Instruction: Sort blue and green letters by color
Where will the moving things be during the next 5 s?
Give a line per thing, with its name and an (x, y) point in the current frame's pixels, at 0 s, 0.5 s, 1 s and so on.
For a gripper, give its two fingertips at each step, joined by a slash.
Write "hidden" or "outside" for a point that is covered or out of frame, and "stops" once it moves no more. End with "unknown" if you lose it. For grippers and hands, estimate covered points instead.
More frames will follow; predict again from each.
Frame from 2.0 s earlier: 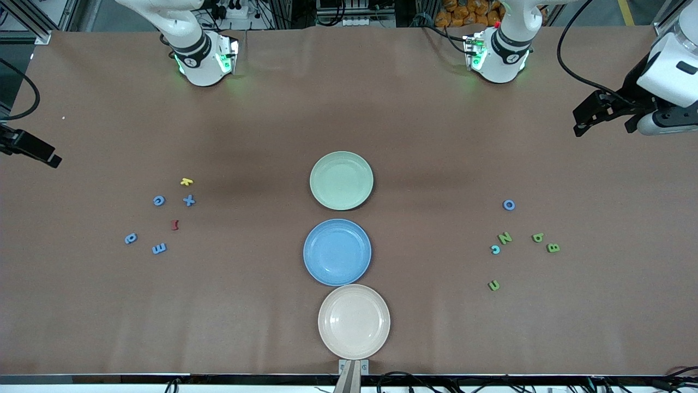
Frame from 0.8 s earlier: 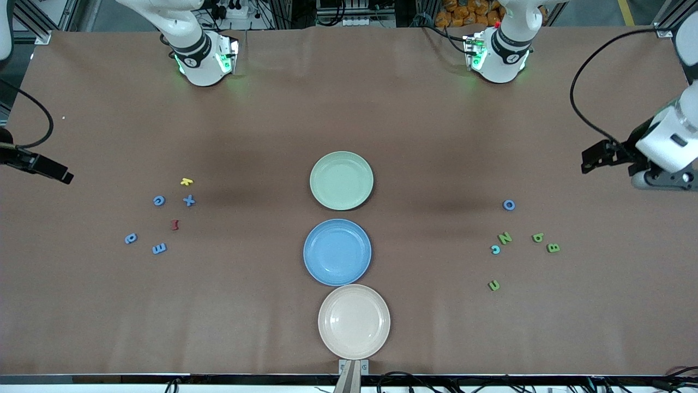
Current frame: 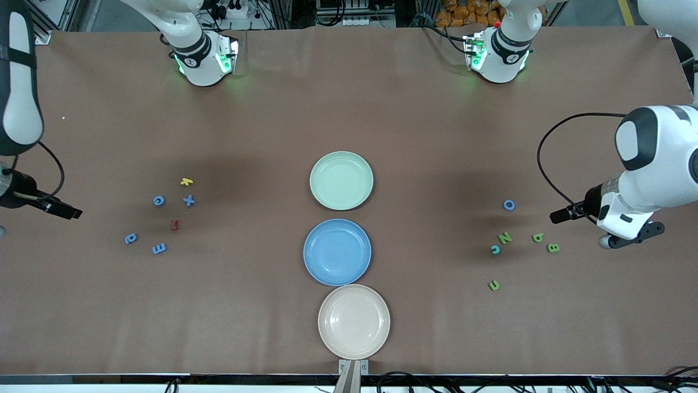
blue letter P: (131, 238) (131, 238) (131, 238) (131, 238) (131, 238) (131, 238) (131, 238) (131, 238) (132, 235) (164, 240) (215, 242)
robot's left gripper: (553, 220)/(583, 209) (536, 231)/(563, 220) (530, 235)/(556, 226) (528, 240)/(555, 232) (526, 238)/(551, 232) (527, 240)/(550, 234) (528, 240)/(549, 235) (535, 240)/(545, 238) (539, 243)/(550, 241) (532, 240)/(544, 238) (482, 222)/(493, 220)
robot's right gripper: (51, 199)/(79, 215) (86, 213)/(97, 239) (110, 223)/(116, 250) (123, 227)/(130, 252) (125, 226)/(136, 248) (123, 225)/(135, 247) (128, 227)/(137, 245) (130, 233)/(134, 239) (128, 230)/(135, 234) (161, 238)/(169, 240) (211, 242)/(220, 241)

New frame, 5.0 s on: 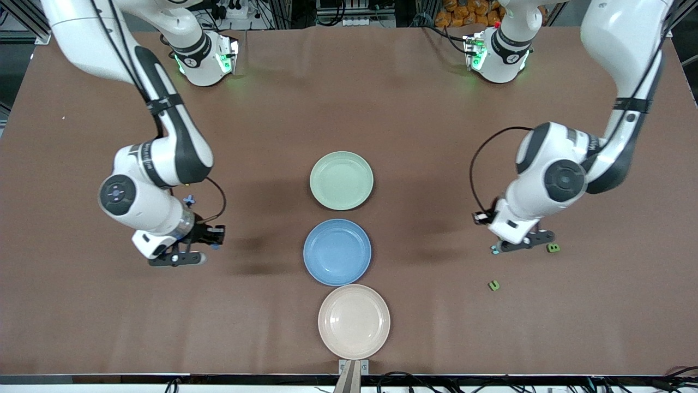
blue letter P: (215, 242) (276, 246) (307, 247) (333, 248) (349, 249) stops
robot's left gripper: (482, 222)/(493, 220) (412, 193)/(423, 190) (376, 190)/(387, 188) (350, 184)/(360, 181) (343, 181)/(353, 178) (335, 189)/(362, 180) (391, 207)/(423, 204) (461, 224)/(493, 223) (497, 232)/(524, 229) (505, 237)/(527, 233) (500, 240)/(520, 235)
robot's right gripper: (211, 242)/(220, 241) (274, 253)/(282, 251) (308, 250)/(317, 247) (318, 244)/(333, 241) (305, 247)/(334, 241) (263, 264)/(292, 263) (199, 263)/(226, 269) (150, 254)/(172, 267) (149, 240)/(154, 267) (150, 234)/(153, 261) (154, 237)/(157, 262)

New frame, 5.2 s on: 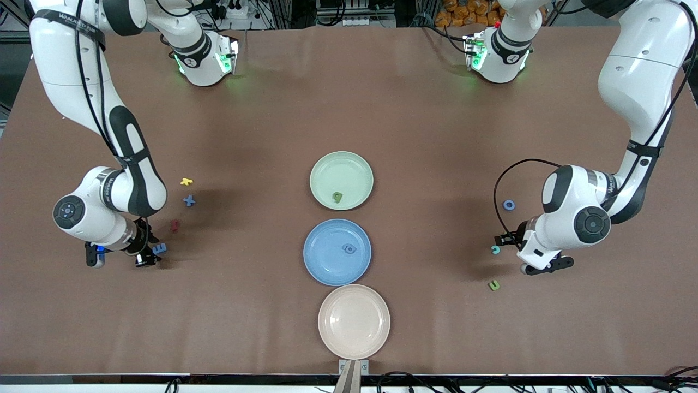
blue letter E: (159, 249) (162, 248) (168, 249) (181, 251) (228, 248) (264, 243) (296, 238) (329, 232) (324, 240) stops
robot's left gripper: (499, 241)/(518, 236) (500, 241)/(518, 236) (499, 240)/(516, 236) (497, 241)/(513, 236) (498, 240)/(513, 236) (498, 239)/(509, 236) (496, 240)/(506, 237) (455, 228)/(465, 225) (414, 208)/(424, 204) (364, 180)/(374, 176) (340, 171)/(349, 167)
robot's right gripper: (155, 242)/(157, 259) (157, 248)/(158, 256) (158, 248)/(162, 254) (175, 253)/(181, 257) (222, 254)/(230, 256) (267, 252)/(276, 253) (306, 255)/(315, 255) (321, 246)/(336, 245) (303, 251)/(333, 250) (255, 262)/(285, 256) (200, 255)/(230, 245)

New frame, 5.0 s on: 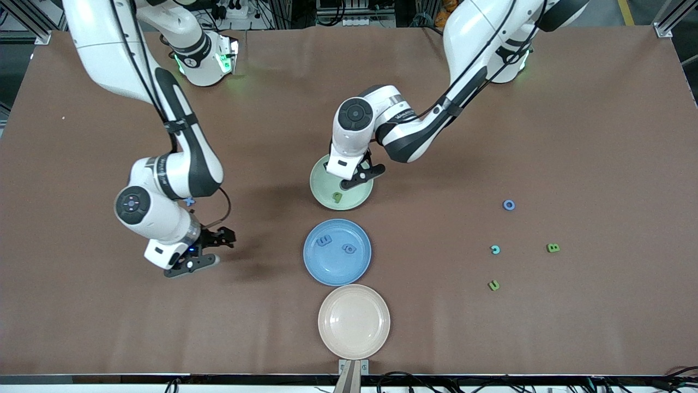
robot's left gripper: (340, 171)/(349, 167) (334, 180)/(350, 172) (350, 209)/(377, 196) (396, 235)/(427, 228) (447, 251)/(478, 254) (485, 266)/(517, 272) (482, 271)/(515, 278) (485, 277)/(515, 283) (484, 285)/(510, 286) (488, 287)/(511, 282) (485, 285)/(507, 280)
robot's right gripper: (200, 255)/(230, 245) (167, 245)/(192, 227) (172, 222)/(196, 205) (176, 215)/(200, 198) (176, 212)/(199, 196) (177, 210)/(198, 196) (178, 210)/(198, 197) (181, 208)/(196, 199) stops

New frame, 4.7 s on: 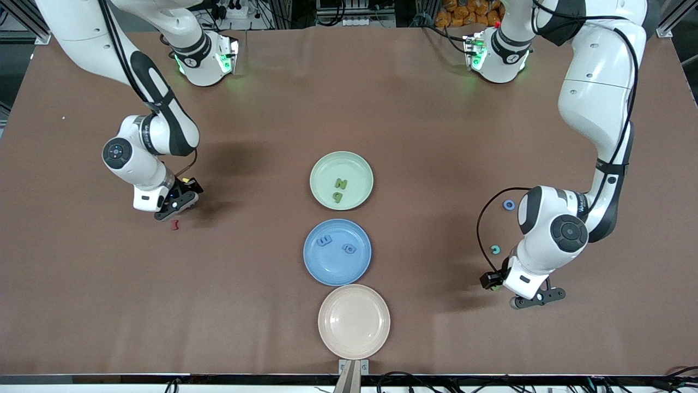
blue letter X: hidden hidden hidden (247, 217) (286, 238) (319, 235) (333, 245) stops
robot's left gripper: (486, 287)/(510, 281) (488, 285)/(508, 280) (487, 285)/(504, 281) (488, 288)/(503, 285) (490, 288)/(501, 286) (490, 289)/(499, 288) (472, 277)/(480, 276) (425, 233)/(434, 232) (380, 202)/(389, 200) (334, 174)/(341, 172) (331, 175)/(343, 171)
robot's right gripper: (186, 206)/(195, 201) (185, 210)/(194, 204) (196, 214)/(206, 210) (240, 225)/(250, 222) (282, 243)/(292, 240) (318, 241)/(328, 238) (323, 244)/(336, 240) (315, 247)/(338, 241) (274, 256)/(301, 249) (221, 253)/(248, 249) (173, 235)/(198, 236)

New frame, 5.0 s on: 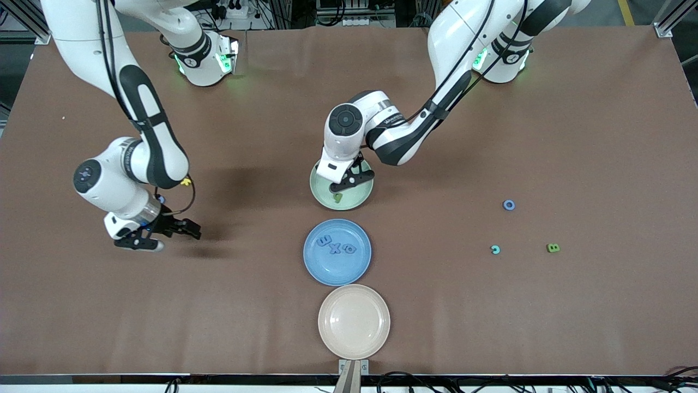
blue letter G: (158, 201) (158, 201) (158, 201) hidden hidden hidden hidden hidden (257, 239) (297, 248) (336, 256)
robot's left gripper: (331, 175)/(343, 171) (357, 210)/(385, 201) (451, 252)/(481, 249) (507, 258)/(538, 261) (533, 254)/(563, 256) (538, 247)/(565, 248) (542, 245)/(566, 246) (548, 246)/(570, 247) (546, 248)/(567, 249) stops
robot's right gripper: (173, 235)/(198, 236) (136, 216)/(160, 223) (143, 199)/(165, 208) (148, 195)/(168, 204) (151, 197)/(164, 203) (154, 199)/(162, 203) (165, 211)/(174, 214) (200, 229)/(210, 230) (258, 241)/(269, 242) (299, 251)/(310, 251) (318, 253)/(335, 251)

